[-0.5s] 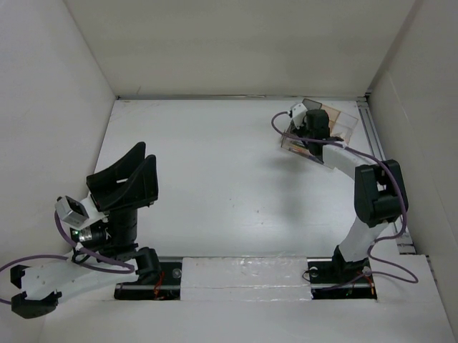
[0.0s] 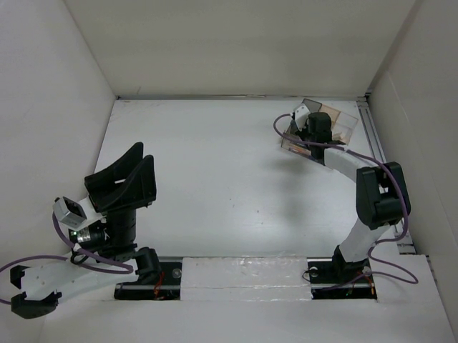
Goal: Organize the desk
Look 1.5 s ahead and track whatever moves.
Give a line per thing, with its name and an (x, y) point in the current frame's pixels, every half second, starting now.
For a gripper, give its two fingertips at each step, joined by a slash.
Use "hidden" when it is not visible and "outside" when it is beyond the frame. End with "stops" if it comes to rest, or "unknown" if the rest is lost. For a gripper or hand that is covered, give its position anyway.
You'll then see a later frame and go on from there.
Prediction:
robot's left gripper: (139, 143)/(149, 154) (139, 143)/(148, 154) (184, 117)/(211, 127) (233, 126)/(263, 131)
robot's right gripper: (312, 137)/(313, 136) (309, 144)/(317, 140) (269, 130)/(294, 118) (291, 162)/(315, 155)

